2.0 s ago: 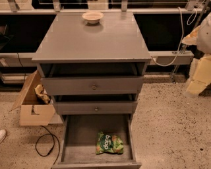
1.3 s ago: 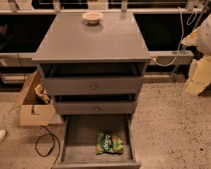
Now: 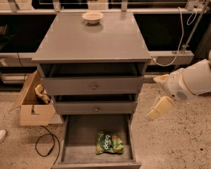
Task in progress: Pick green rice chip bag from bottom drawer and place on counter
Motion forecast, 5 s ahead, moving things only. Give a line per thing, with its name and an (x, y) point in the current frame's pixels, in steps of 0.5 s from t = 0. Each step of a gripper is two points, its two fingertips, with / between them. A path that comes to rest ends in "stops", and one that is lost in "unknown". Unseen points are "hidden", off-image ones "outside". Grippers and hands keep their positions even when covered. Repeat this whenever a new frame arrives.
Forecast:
robot gripper: (148, 119)/(154, 79) (136, 128)/(143, 92) (128, 133)/(136, 100) (121, 136)/(130, 103) (114, 139)/(124, 107) (109, 140)/(117, 111) (109, 141)/(116, 112) (113, 143)/(117, 116) (114, 147)/(118, 121) (115, 150)/(118, 124) (114, 150)/(117, 125)

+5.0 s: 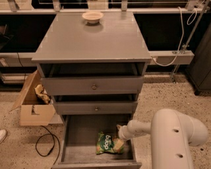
green rice chip bag: (109, 144) (109, 144) (109, 144) (108, 143) (108, 143) (112, 139) (114, 138) (112, 137) (109, 135) (105, 131) (103, 126)
robot gripper: (114, 150)/(117, 125) (113, 151)/(116, 128) (112, 152)/(114, 131) (111, 151)/(113, 134) (110, 150)/(112, 136) (115, 146)/(116, 134) (116, 145)/(118, 133) (115, 144)/(116, 131) (112, 142)/(114, 129) (108, 139)/(110, 124) (106, 134)/(108, 118)

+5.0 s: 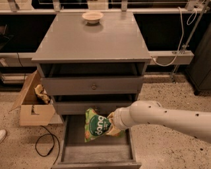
green rice chip bag: (103, 126) (103, 121) (103, 107) (103, 91) (101, 81) (101, 65) (101, 48) (104, 32) (107, 27) (110, 24) (112, 26)
robot gripper: (106, 134)/(108, 118) (106, 129)/(108, 113) (107, 117)/(109, 99) (107, 101)/(109, 83) (105, 91)/(108, 73) (104, 75)/(109, 56) (104, 59)/(109, 40) (106, 43)/(113, 27) (107, 35)/(114, 22) (109, 31)/(116, 20) (111, 32)/(118, 20)

